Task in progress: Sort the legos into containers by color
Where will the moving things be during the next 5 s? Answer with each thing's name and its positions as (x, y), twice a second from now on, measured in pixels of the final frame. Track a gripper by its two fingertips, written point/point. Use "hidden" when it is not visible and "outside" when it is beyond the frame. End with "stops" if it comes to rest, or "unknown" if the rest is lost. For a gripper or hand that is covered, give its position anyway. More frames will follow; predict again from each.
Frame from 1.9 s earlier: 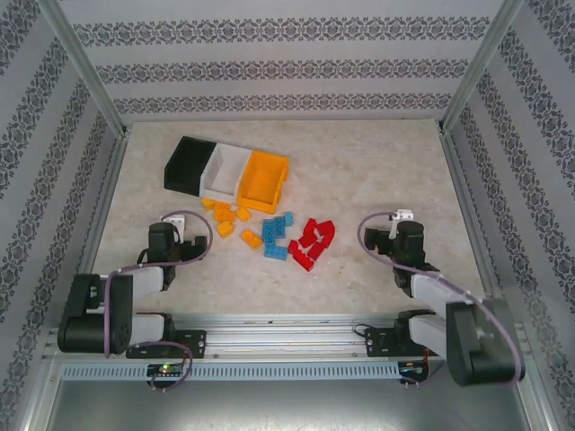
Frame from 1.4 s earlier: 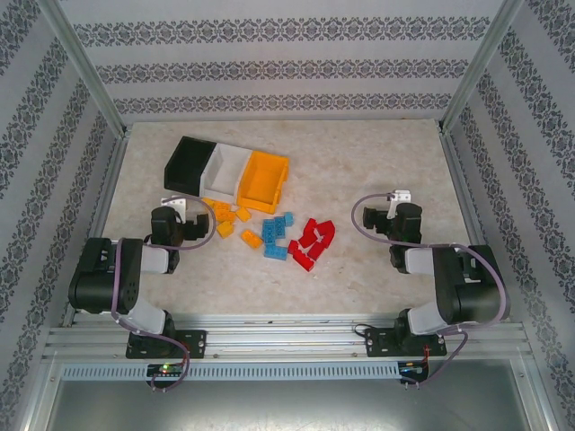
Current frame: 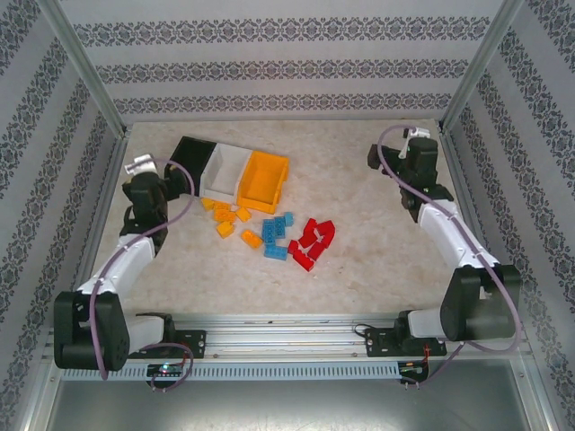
black bin: (190, 166) (190, 166) (190, 166) (190, 166) (190, 166) (190, 166) (190, 166) (192, 167) (202, 170) (213, 173) (221, 175)
white bin: (226, 173) (226, 173) (226, 173) (226, 173) (226, 173) (226, 173) (226, 173) (228, 174) (239, 175) (250, 177) (259, 179)
orange bin: (263, 181) (263, 181) (263, 181) (263, 181) (263, 181) (263, 181) (263, 181) (266, 181) (277, 181) (288, 181) (297, 181)
red lego brick: (327, 238) (327, 238) (329, 239) (327, 236) (302, 204) (281, 179) (269, 184) (262, 189) (273, 189) (284, 189) (293, 189)
orange lego brick: (222, 207) (222, 207) (222, 207) (222, 207) (222, 207) (222, 207) (222, 207) (223, 207) (229, 208) (235, 209) (240, 210)
robot's left gripper: (139, 180)/(172, 170) (170, 182)/(203, 175) (192, 192)/(223, 187) (208, 187)/(238, 183) (214, 184)/(244, 181) (207, 182)/(236, 176) (217, 181)/(245, 173) (239, 181)/(263, 174) (271, 187)/(295, 181) (262, 178)/(287, 173) (246, 183)/(273, 177)
robot's right gripper: (377, 150)/(407, 157) (321, 218)/(348, 220) (323, 239)/(342, 242) (325, 242)/(337, 244) (331, 227)/(339, 229) (267, 175)/(275, 177) (268, 174)/(285, 179) (317, 214)/(335, 220) (330, 219)/(348, 231) (326, 215)/(337, 232) (323, 222)/(332, 239)

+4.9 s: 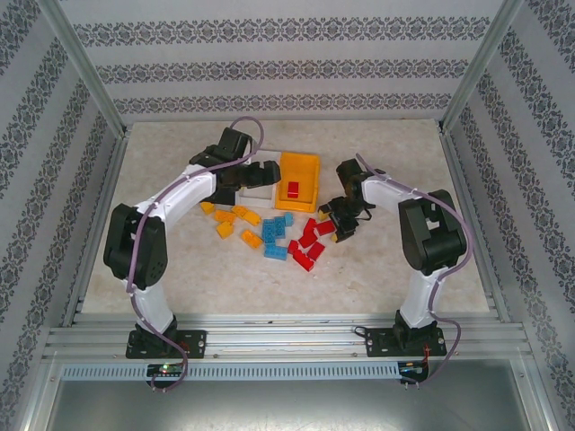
red lego brick: (293, 189) (293, 189) (293, 188) (293, 187) (294, 182) (295, 178) (294, 174) stops
red lego brick: (325, 227) (315, 216) (305, 204) (295, 193) (297, 193) stops
red lego brick: (310, 226) (310, 226) (310, 226) (310, 226) (310, 226) (310, 226) (310, 226) (320, 222) (312, 196) (304, 177) (304, 175)
robot's left gripper: (249, 182)/(275, 177) (238, 187)/(265, 181) (238, 188)/(264, 182) (228, 189)/(254, 181) (225, 192)/(251, 184) (227, 192)/(253, 185) (227, 194)/(253, 187) (224, 195)/(251, 187) (203, 201)/(230, 190) (214, 222)/(240, 217) (220, 227)/(245, 231)
robot's right gripper: (323, 221)/(332, 238) (327, 229)/(332, 238) (331, 196)/(337, 204) (297, 171)/(309, 182) (308, 196)/(326, 203) (301, 229)/(318, 232) (307, 225)/(319, 226) (317, 225)/(323, 226) (316, 189)/(322, 191) (298, 175)/(312, 179) (316, 192)/(332, 197)

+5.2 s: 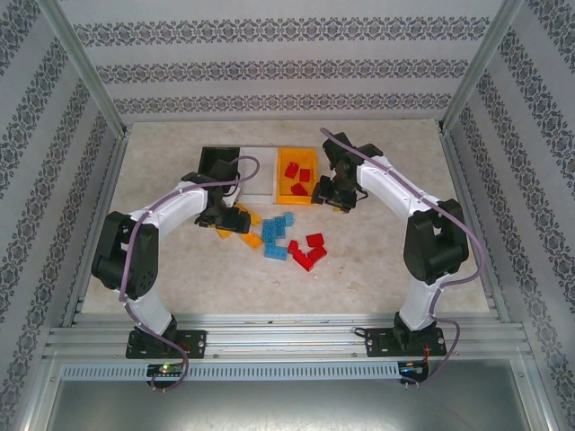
orange lego brick: (225, 229) (225, 229) (224, 230) (224, 231) hidden hidden hidden hidden hidden hidden (218, 181)
robot's left gripper: (217, 226)/(242, 230) (218, 228)/(238, 233) (216, 227)/(235, 232) (214, 226)/(234, 231) (218, 236)/(234, 239) (219, 231)/(231, 233) (219, 203)/(230, 204) (216, 186)/(227, 187) (209, 185)/(227, 185) (224, 226)/(242, 225) (236, 238)/(254, 235)
robot's right gripper: (318, 204)/(334, 209) (317, 205)/(333, 210) (317, 206)/(333, 211) (317, 210)/(333, 216) (318, 213)/(334, 219) (319, 214)/(334, 220) (319, 216)/(335, 222) (323, 216)/(339, 222) (320, 229)/(338, 233) (300, 230)/(318, 232) (292, 228)/(309, 230)

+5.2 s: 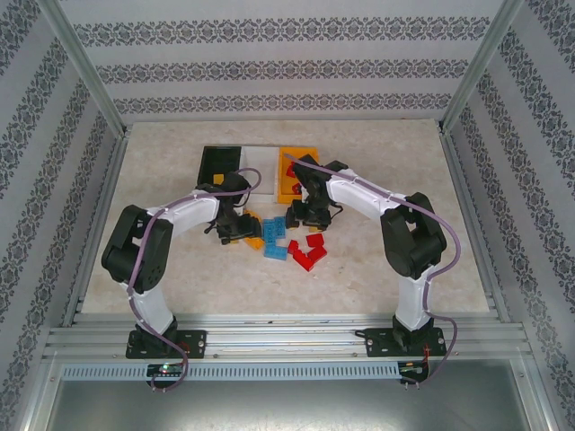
long orange lego brick: (253, 240) (253, 237) (240, 228) (216, 185) (228, 185) (228, 185) (228, 185) (228, 185) hidden hidden hidden
small blue lego brick: hidden (289, 218) (289, 218) (289, 218) (289, 218) (289, 218) (290, 220) (296, 221) (299, 214) (294, 207) (288, 203)
long blue lego brick: (279, 227) (282, 226) (282, 226) (282, 226) (282, 226) (282, 226) (283, 226) (287, 227) (289, 218) (283, 211) (278, 207)
robot's left gripper: (238, 241)/(256, 237) (248, 236)/(259, 234) (239, 232)/(246, 231) (211, 176)/(217, 175) (208, 171)/(226, 169) (198, 192)/(218, 189) (198, 199)/(218, 196) (200, 202)/(221, 198) (232, 213)/(250, 208) (266, 208)/(278, 198) (274, 208)/(279, 204)
robot's right gripper: (292, 229)/(309, 231) (297, 232)/(314, 234) (299, 231)/(316, 233) (306, 230)/(323, 233) (307, 225)/(324, 229) (286, 217)/(303, 220) (285, 220)/(298, 222) (294, 223)/(301, 224) (301, 213)/(307, 214) (289, 203)/(294, 205) (285, 202)/(291, 205)

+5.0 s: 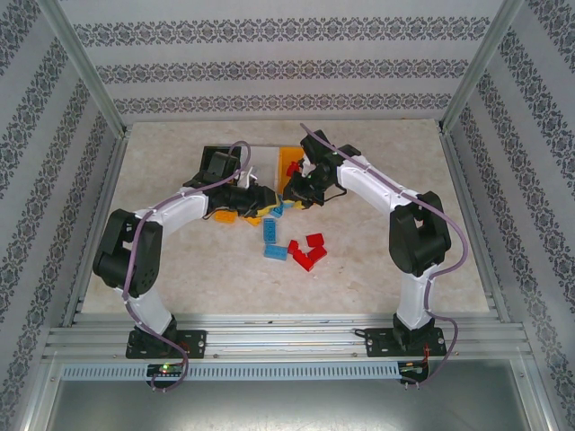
small blue lego brick: (288, 203) (292, 206) (299, 209) (304, 210) (299, 203) (277, 184) (267, 180) (265, 186) hidden hidden hidden
long blue lego brick: (278, 207) (269, 205) (258, 185) (261, 180) (263, 178) (263, 178) (262, 176) (259, 172) hidden (259, 171) (259, 171)
robot's left gripper: (274, 208)/(279, 204) (265, 205)/(270, 204) (255, 184)/(261, 183) (253, 167)/(264, 166) (242, 171)/(259, 169) (221, 226)/(239, 220) (222, 234)/(240, 225) (229, 222)/(248, 215) (260, 224)/(279, 226) (265, 233)/(280, 236) (266, 232)/(273, 233)
robot's right gripper: (285, 202)/(291, 205) (290, 204)/(296, 207) (297, 208)/(304, 211) (305, 210)/(311, 214) (299, 199)/(306, 202) (274, 181)/(282, 185) (256, 168)/(270, 174) (270, 178)/(285, 183) (326, 215)/(342, 220) (328, 226)/(345, 232) (311, 236)/(329, 240)

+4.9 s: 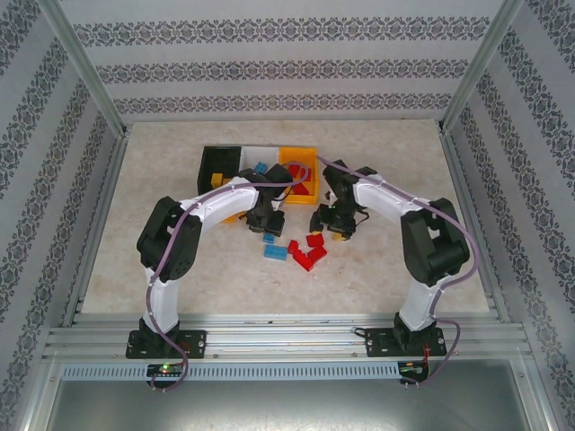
red lego brick: (314, 240) (318, 239) (322, 238) (330, 226) (319, 202) (302, 174) (286, 176) stops
long blue lego brick: (270, 231) (263, 210) (259, 180) (257, 176) (257, 176) (258, 175) (258, 175) hidden (258, 175) hidden hidden
robot's left gripper: (267, 233)/(274, 234) (251, 205)/(258, 206) (251, 179)/(258, 179) (248, 176)/(264, 176) (236, 174)/(257, 173) (220, 226)/(242, 225) (233, 221)/(256, 220) (250, 223)/(272, 224) (265, 227)/(283, 229) (271, 229)/(280, 231) (272, 218)/(281, 219)
robot's right gripper: (315, 234)/(333, 238) (306, 241)/(324, 243) (312, 239)/(326, 241) (325, 228)/(339, 230) (302, 178)/(315, 183) (291, 167)/(304, 172) (290, 172)/(307, 178) (308, 203)/(327, 208) (319, 235)/(338, 239) (320, 236)/(339, 241) (315, 227)/(333, 231)

